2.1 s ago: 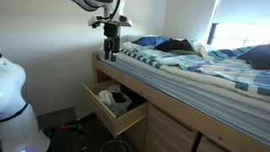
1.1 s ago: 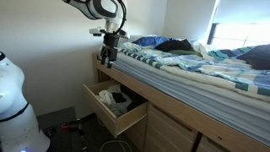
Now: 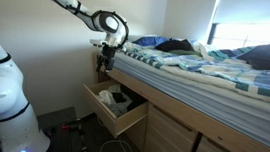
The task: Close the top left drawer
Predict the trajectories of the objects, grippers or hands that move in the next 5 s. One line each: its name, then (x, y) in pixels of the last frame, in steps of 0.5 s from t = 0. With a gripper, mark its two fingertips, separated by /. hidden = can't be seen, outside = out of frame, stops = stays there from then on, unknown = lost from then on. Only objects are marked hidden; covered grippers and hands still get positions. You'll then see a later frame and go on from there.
gripper: (105, 76)/(98, 72) (101, 84)/(94, 79) (100, 87)/(95, 81) (101, 90)/(95, 84) (101, 97)/(95, 91) (101, 98)/(95, 92) (96, 106)/(89, 100) (95, 107)/(88, 101) (96, 111)/(89, 106) (91, 115)/(89, 113) (94, 112)/(94, 112)

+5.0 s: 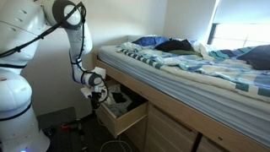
wooden drawer with clothes: (116, 107) (116, 107) (116, 107) (117, 106) (118, 106) (119, 105) (121, 105) (122, 104) stops
gripper: (94, 112)/(94, 112) (95, 112)/(95, 111) (96, 112)/(95, 111) (99, 110)/(99, 110) (102, 110)/(102, 110) (103, 110)/(103, 110) (107, 107)/(106, 107) (108, 105)/(108, 105) (110, 104)/(110, 104) stops

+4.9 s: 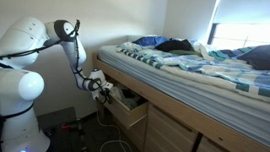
wooden drawer with clothes: (124, 103) (125, 103) (127, 102) (128, 101) (129, 100) (129, 100) stops
gripper: (110, 103)/(110, 103) (113, 102)/(113, 102) (116, 100)/(116, 100) (119, 99)/(119, 99) (121, 98)/(121, 98) (121, 98)/(121, 98) (121, 98)/(121, 98) (122, 98)/(122, 98) (125, 96)/(125, 96) (120, 97)/(119, 96) (114, 100)/(110, 97)

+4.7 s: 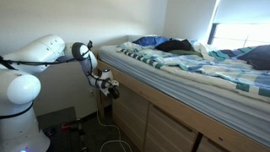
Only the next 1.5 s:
gripper: (116, 98)/(114, 96) (112, 101)/(108, 97) (108, 97)/(103, 93) (103, 93)/(98, 89)

